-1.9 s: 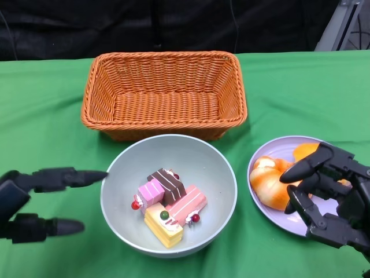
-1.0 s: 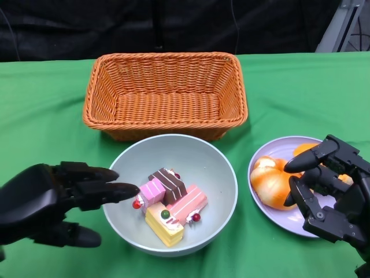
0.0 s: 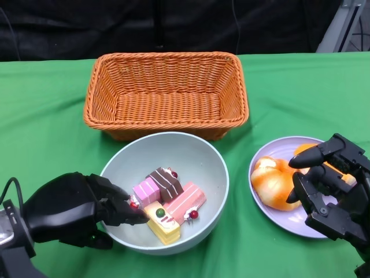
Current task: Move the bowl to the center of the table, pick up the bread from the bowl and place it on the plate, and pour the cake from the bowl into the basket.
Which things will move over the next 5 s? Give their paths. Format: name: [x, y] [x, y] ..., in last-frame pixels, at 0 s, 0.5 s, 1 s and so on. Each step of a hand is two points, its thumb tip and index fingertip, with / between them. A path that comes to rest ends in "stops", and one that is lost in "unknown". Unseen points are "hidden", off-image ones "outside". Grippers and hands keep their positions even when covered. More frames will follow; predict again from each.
pale blue bowl: [164, 193] [175, 191] [186, 189] [184, 179] [191, 148] [195, 102] [212, 57] [219, 42] [223, 32] [223, 26] [222, 22]
magenta striped cake: [145, 194] [154, 193] [164, 192] [160, 183] [168, 156] [174, 111] hidden hidden [190, 97] [183, 97] [174, 97]
chocolate striped cake: [165, 184] [171, 182] [176, 179] [176, 173] [192, 150] [197, 106] hidden hidden hidden hidden hidden
salmon pink cake: [186, 203] [193, 200] [200, 197] [200, 188] [214, 157] hidden hidden hidden hidden hidden hidden
yellow layered cake: [161, 222] [172, 220] [182, 218] [177, 207] [182, 177] hidden hidden hidden hidden hidden hidden
left robot hand: [112, 243]/[148, 220] [128, 241]/[158, 225] [144, 240]/[167, 230] [140, 229]/[156, 218] [145, 200]/[157, 178] [158, 151]/[165, 121] [188, 99]/[190, 64] [201, 53]/[189, 22] [191, 20]/[179, 13] [193, 12]/[177, 9] [200, 9]/[177, 5]
right robot hand: [296, 174]/[289, 164] [295, 174]/[289, 165] [295, 175]/[288, 166] [292, 178]/[286, 168] [289, 179]/[282, 169] [288, 183]/[281, 173] [283, 189]/[277, 181] [279, 193]/[272, 185] [277, 194]/[270, 185] stops

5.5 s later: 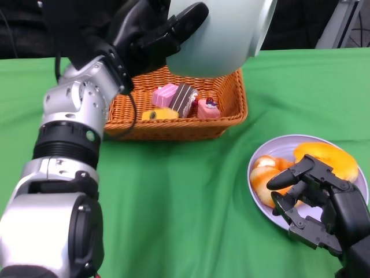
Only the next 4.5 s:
pale blue bowl: [221, 17] [195, 80] [168, 143] [149, 204] [144, 194] stops
left robot hand: [206, 7]/[178, 1] [166, 102]/[159, 92] [126, 197]/[140, 182] [101, 253]/[112, 241] [108, 252]/[125, 243] [105, 253]/[134, 220] [96, 263]/[128, 183] [86, 237]/[104, 196] [65, 209]/[75, 202] [61, 204]/[68, 200]
right robot hand: [273, 193]/[267, 186] [274, 192]/[268, 185] [275, 191]/[269, 184] [275, 188]/[269, 181] [274, 188]/[269, 181] [271, 193]/[265, 186] [259, 217]/[252, 211] [272, 246]/[263, 239] [286, 252]/[275, 245] [281, 252]/[270, 244]

